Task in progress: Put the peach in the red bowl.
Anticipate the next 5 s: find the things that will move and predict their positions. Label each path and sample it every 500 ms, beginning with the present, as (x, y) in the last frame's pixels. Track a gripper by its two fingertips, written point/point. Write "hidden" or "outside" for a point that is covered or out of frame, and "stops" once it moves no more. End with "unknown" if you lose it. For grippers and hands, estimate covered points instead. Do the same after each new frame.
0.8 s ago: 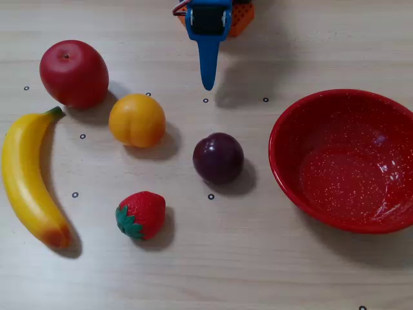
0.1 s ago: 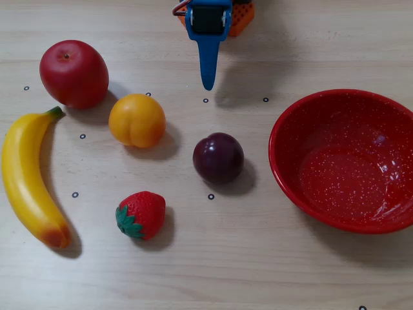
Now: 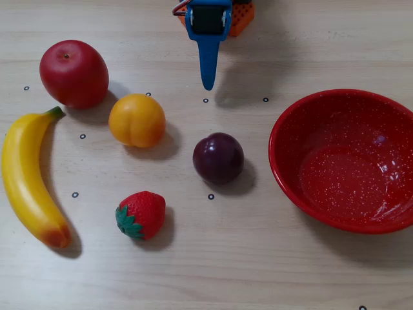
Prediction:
yellow-orange peach: (137, 121) (137, 121) (137, 121) (137, 121) (137, 121) (137, 121) (137, 121) (138, 121) (210, 96) (301, 65) (347, 102)
blue robot gripper: (208, 89)/(208, 85) (208, 89)/(208, 85) (206, 74)/(207, 70) (174, 65)/(178, 59) (146, 89)/(153, 70) (134, 128)/(142, 90) (128, 153)/(136, 103) (132, 155)/(137, 106) (216, 130)/(201, 87) (320, 98)/(280, 62) (368, 140)/(327, 99)

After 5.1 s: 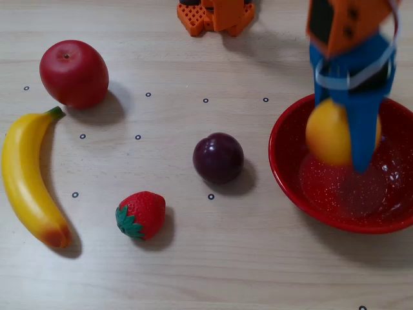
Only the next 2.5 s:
yellow-orange peach: (343, 130) (345, 174) (345, 189) (343, 186) (341, 184) (340, 183)
blue robot gripper: (361, 171)/(327, 126) (380, 191)/(330, 142) (341, 169)/(299, 126) (263, 119)/(245, 87) (201, 80)/(202, 59) (204, 89)/(205, 68)

